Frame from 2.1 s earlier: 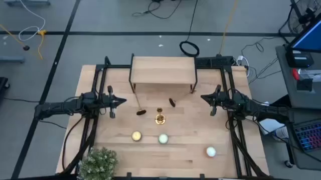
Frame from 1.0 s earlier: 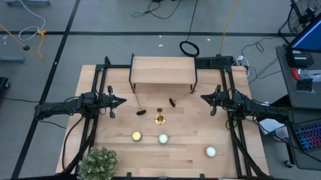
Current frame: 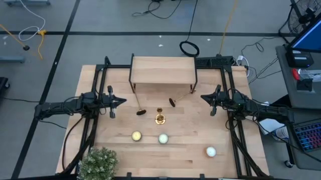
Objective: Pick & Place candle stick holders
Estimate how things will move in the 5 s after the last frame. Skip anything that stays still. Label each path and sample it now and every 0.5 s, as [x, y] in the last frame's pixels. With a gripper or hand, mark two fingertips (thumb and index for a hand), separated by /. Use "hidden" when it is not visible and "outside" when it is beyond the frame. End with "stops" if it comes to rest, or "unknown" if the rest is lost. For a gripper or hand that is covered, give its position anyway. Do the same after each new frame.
robot's left gripper: [127, 101]/[127, 101] [127, 101]/[127, 101] [127, 101]/[127, 101] [127, 101]/[127, 101] [126, 96]/[126, 97] [119, 90]/[119, 90] [116, 88]/[116, 88] [116, 88]/[116, 88] [116, 87]/[116, 88] [121, 91]/[121, 91] [121, 91]/[121, 92]
robot's right gripper: [200, 98]/[200, 98] [200, 98]/[200, 98] [202, 94]/[202, 94] [216, 78]/[216, 78] [219, 75]/[219, 75] [221, 78]/[218, 77] [200, 118]/[193, 113] [216, 156]/[215, 146] [217, 161]/[216, 150] [213, 159]/[212, 147] [210, 159]/[208, 145]

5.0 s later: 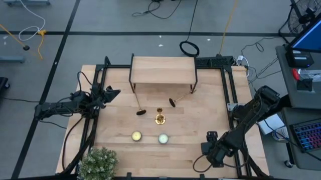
robot's left gripper: [121, 91]/[121, 92] [121, 92]/[121, 92] [121, 92]/[121, 93] [118, 90]/[118, 90] [115, 88]/[115, 88] [114, 87]/[113, 87] [115, 86]/[112, 87] [138, 84]/[135, 94] [120, 124]/[120, 132] [127, 134]/[128, 140] [129, 131]/[131, 137]

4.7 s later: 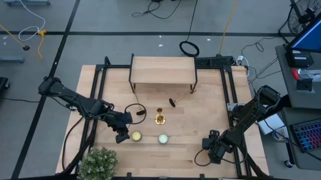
white candle in copper tin: hidden hidden [198, 134] [189, 98] [186, 73] [184, 53] [185, 55] [186, 57] [186, 57] [188, 59] [189, 61]
hand on the right: outside outside outside outside outside [203, 178]/[207, 172] [205, 175]/[210, 170] [204, 173]/[210, 168] [203, 171]/[209, 165] [204, 168]/[210, 162] [205, 169]/[211, 163]
robot's left gripper: [129, 132]/[130, 138] [130, 130]/[132, 136] [131, 128]/[133, 134] [134, 127]/[136, 133] [135, 126]/[137, 132] [134, 128]/[136, 134] stops
robot's right gripper: [210, 156]/[211, 146] [205, 152]/[206, 143] [195, 140]/[196, 131] [184, 102]/[187, 94] [184, 65]/[191, 59] [177, 61]/[182, 53] [182, 63]/[187, 56] [182, 60]/[189, 54] [183, 64]/[190, 58] [185, 64]/[189, 57] [186, 65]/[191, 58]

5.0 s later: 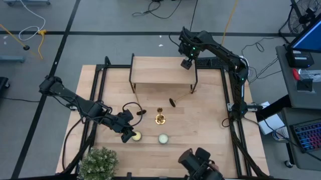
robot's left gripper: [134, 130]/[136, 135] [134, 130]/[136, 135] [134, 130]/[136, 135] [134, 129]/[136, 135] [133, 129]/[136, 135] [134, 128]/[136, 134] [138, 124]/[140, 129] [138, 122]/[141, 128] [138, 122]/[140, 127] [138, 100]/[137, 104] [133, 109]/[135, 114]
robot's right gripper: [186, 65]/[191, 58] [184, 67]/[189, 60] [186, 66]/[191, 58] [185, 65]/[190, 57] [184, 60]/[190, 51] [185, 67]/[187, 64] [183, 69]/[183, 69] [186, 86]/[186, 86] [189, 84]/[189, 84] [178, 99]/[178, 99] [185, 111]/[185, 111]

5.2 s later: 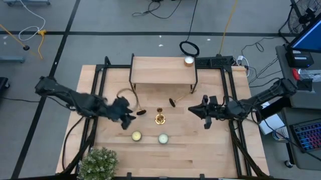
gold candlestick holder: [160, 116] [160, 116] [160, 116] [160, 116] [160, 115] [155, 101] [144, 71] [143, 51] [145, 51] [142, 48] [141, 50]
robot's left gripper: [134, 113]/[137, 118] [148, 119]/[153, 125] [159, 114]/[163, 119] [161, 113]/[165, 119] [163, 116]/[164, 117] [162, 105]/[163, 106] [146, 70]/[146, 71] [147, 56]/[147, 56] [147, 54]/[147, 54] [144, 52]/[144, 53] [143, 55]/[143, 56]
robot's right gripper: [188, 109]/[188, 108] [189, 109]/[189, 105] [189, 103]/[190, 97] [189, 103]/[190, 98] [189, 103]/[190, 98] [189, 103]/[190, 98] [189, 99]/[190, 95] [189, 93]/[191, 90] stops

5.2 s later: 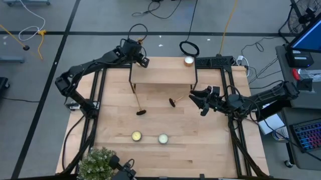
robot's left gripper: [143, 55]/[143, 55] [141, 54]/[141, 54] [141, 54]/[141, 54] [141, 54]/[142, 54] [142, 53]/[143, 53] [143, 54]/[144, 54] [140, 51]/[142, 52] [135, 52]/[137, 53] [138, 81]/[139, 82] [134, 115]/[134, 117] [146, 131]/[146, 133]
robot's right gripper: [189, 95]/[190, 91] [189, 95]/[190, 91] [189, 95]/[190, 91] [189, 95]/[190, 91] [189, 95]/[190, 91] [189, 95]/[190, 91] [189, 95]/[190, 91] [189, 95]/[190, 91] [189, 97]/[189, 93] [188, 100]/[188, 97] [188, 107]/[187, 104]

